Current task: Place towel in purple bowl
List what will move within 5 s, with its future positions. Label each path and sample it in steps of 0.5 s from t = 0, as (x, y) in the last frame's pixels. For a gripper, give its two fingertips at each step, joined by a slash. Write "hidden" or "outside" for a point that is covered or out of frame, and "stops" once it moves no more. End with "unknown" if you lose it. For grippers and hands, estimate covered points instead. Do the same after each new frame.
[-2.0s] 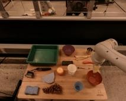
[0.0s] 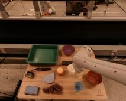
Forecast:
robot's right gripper: (79, 77)/(73, 64) (69, 80)/(62, 66) (55, 83)/(46, 69) (44, 83)/(34, 71) (45, 83)/(35, 72) (46, 82)/(37, 72) (46, 82)/(37, 72) (47, 82)/(39, 72) (48, 83)/(40, 72) (49, 83)/(41, 72) (49, 83)/(41, 72)

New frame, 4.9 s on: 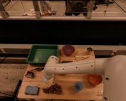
light blue-gray towel: (49, 78) (49, 78) (49, 78) (49, 78) (49, 78) (49, 78) (49, 78) (51, 76) (53, 73) (55, 70) (57, 67)
robot's right gripper: (49, 83)/(41, 72) (49, 83)/(41, 72) (49, 83)/(41, 72) (50, 82)/(42, 71) (51, 82)/(44, 71) (53, 82)/(46, 71) (53, 82)/(47, 72) (50, 79)/(48, 76) (48, 76)/(48, 76) (47, 70)/(46, 70) (50, 58)/(50, 58)

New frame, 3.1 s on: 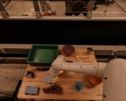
light blue-gray towel: (49, 78) (51, 75) (53, 72) (55, 70) (57, 67) (59, 64) (61, 61) (63, 58) (65, 55) (67, 52) (69, 50)
robot's right gripper: (53, 82)/(47, 73) (50, 78)/(48, 76) (48, 75)/(47, 75) (47, 68)/(46, 67) (52, 56)/(51, 56) (56, 49)/(56, 49) (59, 49)/(58, 48) (61, 48)/(60, 47) (65, 47)/(64, 47) (66, 46)/(66, 46) (68, 47)/(68, 47)

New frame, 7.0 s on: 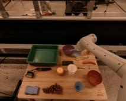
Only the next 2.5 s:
light blue-gray towel: (77, 53) (76, 52) (73, 50) (71, 50) (69, 50) (68, 50)
robot's right gripper: (77, 49)/(76, 47) (76, 47)/(75, 46) (73, 46)/(73, 45) (72, 46)/(71, 45) (70, 46)/(69, 45) (70, 47)/(69, 43)

